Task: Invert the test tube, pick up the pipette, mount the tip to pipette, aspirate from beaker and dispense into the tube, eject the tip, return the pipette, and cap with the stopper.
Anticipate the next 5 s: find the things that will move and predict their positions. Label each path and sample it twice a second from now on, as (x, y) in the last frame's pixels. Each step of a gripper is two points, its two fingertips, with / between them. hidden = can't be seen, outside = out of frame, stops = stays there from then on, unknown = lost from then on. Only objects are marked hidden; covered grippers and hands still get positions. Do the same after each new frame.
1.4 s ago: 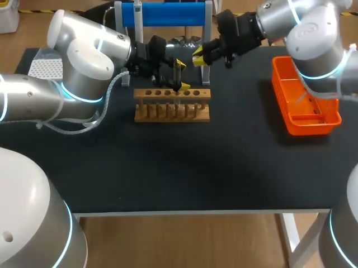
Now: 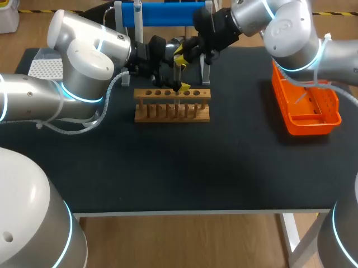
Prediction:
robot's right gripper: (174, 62)/(174, 58) (174, 65)/(174, 61) (174, 63)/(173, 59) (173, 65)/(173, 61) (173, 62)/(173, 58) (173, 61)/(173, 57) (172, 60)/(172, 56) (173, 61)/(172, 57) (173, 64)/(173, 60) (173, 67)/(173, 61) (175, 67)/(176, 48)

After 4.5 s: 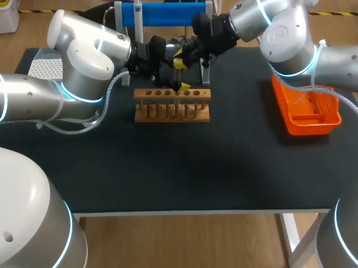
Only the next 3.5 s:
robot's right gripper: (173, 67)/(173, 61) (175, 67)/(176, 48) (177, 58)/(176, 50) (174, 55)/(174, 55) (170, 57)/(170, 57) (170, 57)/(170, 57) (172, 51)/(172, 51) (184, 53)/(186, 41)

